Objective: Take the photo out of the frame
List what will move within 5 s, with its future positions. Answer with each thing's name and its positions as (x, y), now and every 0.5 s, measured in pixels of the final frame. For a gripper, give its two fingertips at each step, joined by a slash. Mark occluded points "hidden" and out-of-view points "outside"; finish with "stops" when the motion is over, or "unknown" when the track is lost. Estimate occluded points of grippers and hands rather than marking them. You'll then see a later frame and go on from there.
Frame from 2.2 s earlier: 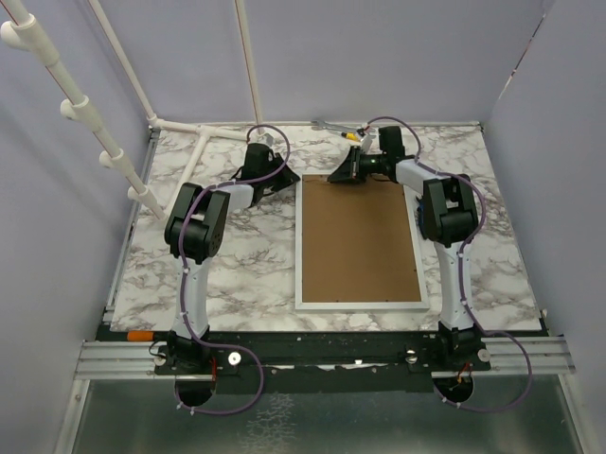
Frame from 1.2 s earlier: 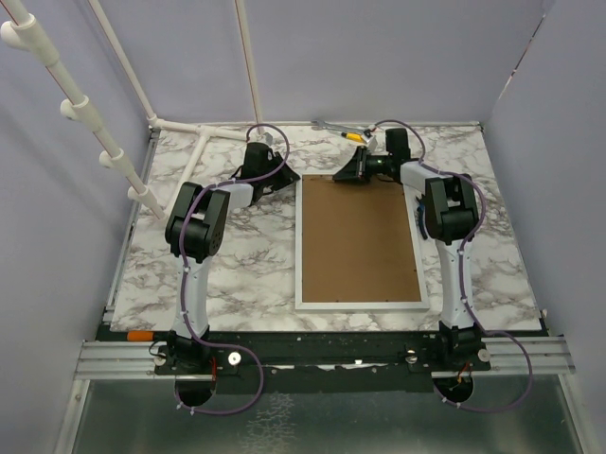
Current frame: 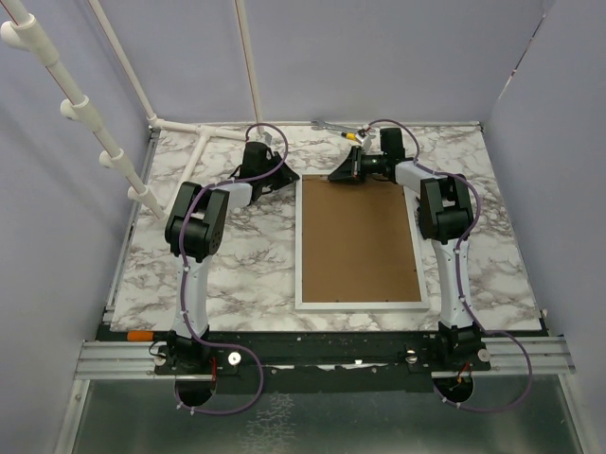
thin clear screwdriver: (328, 179) (328, 179) (328, 179) (328, 179) (328, 179) (327, 179) (325, 179) (322, 179) (317, 178) stops
robot's right gripper: (328, 181)/(328, 181) (328, 181)/(329, 182) (329, 181)/(329, 182) (328, 181)/(329, 181) (327, 181)/(328, 182) (325, 181)/(326, 182) (323, 179)/(323, 180) (319, 179)/(320, 180) (312, 178)/(313, 178) (308, 180)/(309, 180) (313, 181)/(315, 181)

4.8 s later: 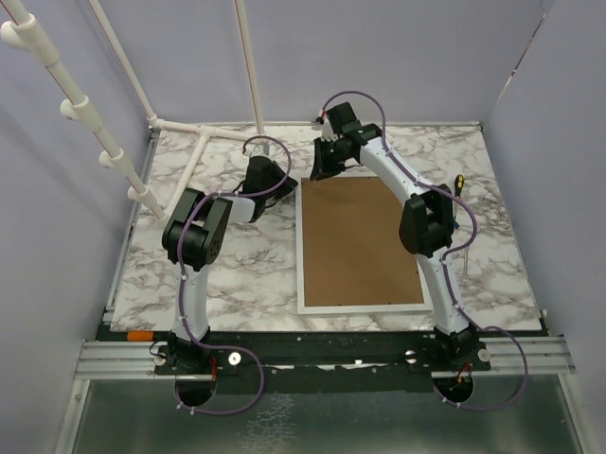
white picture frame with brown backing: (359, 243) (363, 245) (370, 249) (377, 253) (377, 253) (377, 253) (368, 250) (351, 245) (337, 241) stops
thin clear screwdriver: (314, 178) (314, 178) (316, 178) (330, 176) (364, 182) (389, 205) (396, 219) (399, 226) (402, 235) (410, 243) (421, 293)
robot's left gripper: (298, 184)/(298, 184) (303, 185)/(303, 185) (307, 187)/(307, 187) (306, 201)/(310, 199) (307, 217)/(322, 215) (305, 228)/(322, 229) (309, 230)/(318, 230) (281, 216)/(285, 215) (271, 215)/(281, 213) (271, 207)/(283, 203) (280, 171)/(291, 167)
robot's right gripper: (310, 180)/(312, 180) (312, 182)/(313, 182) (315, 185)/(317, 184) (317, 165)/(319, 165) (368, 180)/(370, 180) (390, 210)/(392, 211) (400, 220)/(402, 221) (400, 227)/(402, 227) (403, 236)/(405, 237) (417, 250)/(419, 251) (421, 284)/(424, 285)

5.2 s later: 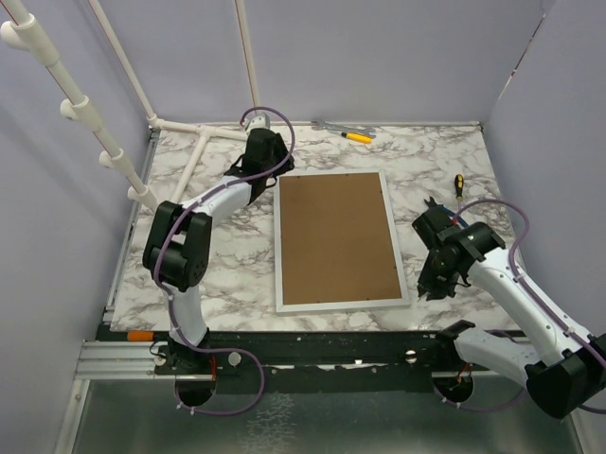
white picture frame with brown backing: (337, 241) (337, 241) (339, 237) (340, 236) (341, 234) (341, 235) (338, 237) (338, 235) (345, 235) (349, 236) (349, 236)
thin clear screwdriver: (421, 293) (410, 308) (410, 292) (412, 290) (413, 286) (417, 277) (421, 258) (421, 232) (416, 209) (394, 209) (360, 221)
robot's left gripper: (279, 162)/(290, 158) (286, 153)/(295, 151) (289, 157)/(297, 154) (289, 154)/(297, 152) (293, 163)/(293, 163) (282, 171)/(282, 171) (267, 196)/(267, 196) (256, 220)/(256, 220) (266, 246)/(266, 246) (265, 246)/(266, 245) (264, 243)/(271, 240)
robot's right gripper: (425, 296)/(427, 297) (411, 310)/(413, 312) (410, 293)/(413, 294) (414, 288)/(416, 289) (414, 286)/(416, 288) (418, 275)/(420, 276) (421, 264)/(424, 265) (420, 230)/(423, 231) (418, 207)/(420, 208) (414, 201)/(416, 202) (362, 219)/(364, 220)

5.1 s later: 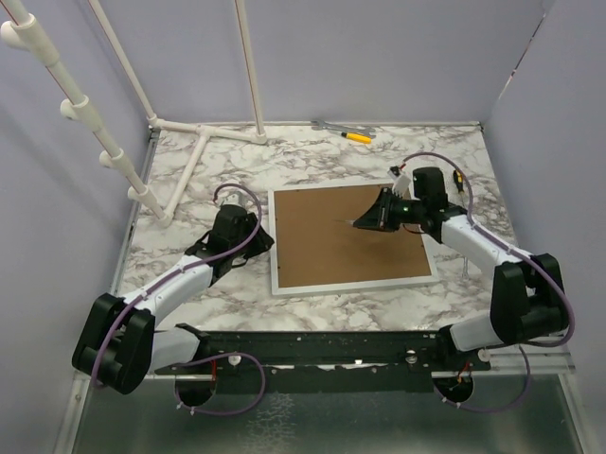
thin clear screwdriver: (353, 223) (316, 247) (316, 255) (311, 261) (308, 263) stops
robot's left gripper: (264, 243)/(272, 240) (265, 251)/(275, 248) (268, 257)/(275, 254) (270, 255)/(276, 253) (271, 261)/(276, 260) (272, 263)/(276, 262) (273, 264)/(275, 263) (276, 262)/(277, 262) (268, 263)/(270, 262) (269, 267)/(272, 266) (273, 264)/(273, 264)
robot's right gripper: (355, 224)/(356, 225) (321, 245)/(322, 245) (319, 256)/(320, 257) (314, 262)/(315, 263) (313, 264)/(314, 264) (312, 264)/(313, 264) stops

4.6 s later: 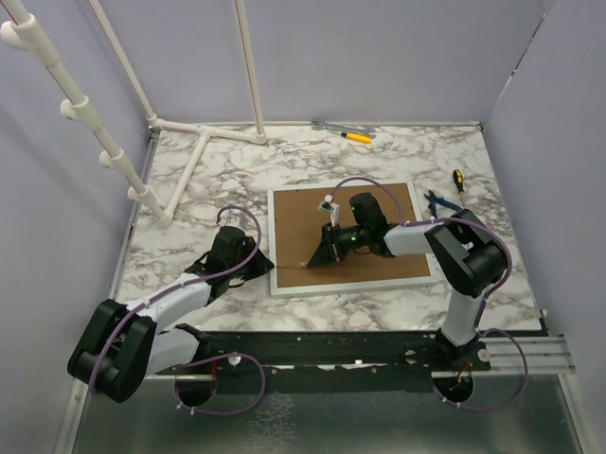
white picture frame with brown backing: (349, 236) (350, 236) (351, 234) (351, 234) (352, 233) (353, 232) (355, 232) (360, 234) (365, 236) stops
thin clear screwdriver: (304, 265) (304, 266) (304, 267) (304, 266) (302, 263) (300, 259) (296, 253) (287, 242) (277, 232) (298, 241) (310, 230)
robot's left gripper: (272, 266)/(274, 265) (273, 264)/(273, 264) (274, 261)/(274, 261) (274, 260)/(274, 260) (274, 259)/(274, 259) (275, 258)/(276, 258) (276, 257)/(276, 257) (276, 257)/(277, 257) (290, 271)/(290, 271) (277, 260)/(281, 259) (296, 248)/(310, 251)
robot's right gripper: (308, 266)/(309, 265) (308, 268)/(309, 267) (308, 271)/(308, 271) (307, 271)/(307, 270) (304, 267)/(305, 267) (302, 263)/(303, 263) (297, 258)/(299, 258) (290, 247)/(292, 247) (261, 235)/(263, 235) (302, 228)/(304, 228) (298, 219)/(299, 219)

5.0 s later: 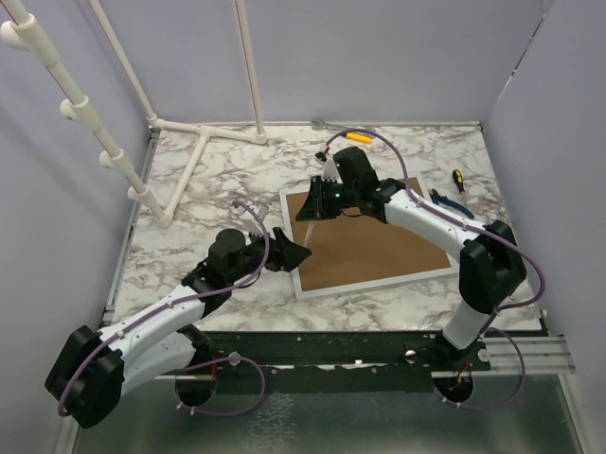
thin clear screwdriver: (310, 230) (311, 230) (318, 237) (331, 245) (333, 249) (337, 251) (340, 249) (339, 248) (340, 248) (341, 247) (345, 241)
robot's left gripper: (296, 248)/(311, 251) (306, 249)/(311, 250) (316, 254)/(316, 254) (326, 269)/(326, 269) (327, 261)/(327, 261) (328, 258)/(328, 258) (322, 251)/(322, 251) (324, 247)/(324, 247) (326, 247)/(326, 247) (319, 233)/(333, 258) (283, 216)/(314, 227)
robot's right gripper: (298, 219)/(299, 219) (299, 218)/(300, 218) (301, 227)/(316, 224) (332, 232)/(348, 229) (339, 247)/(354, 243) (344, 240)/(355, 243) (337, 243)/(351, 254) (336, 243)/(345, 251) (337, 246)/(341, 250) (340, 247)/(342, 248) (348, 237)/(350, 237)

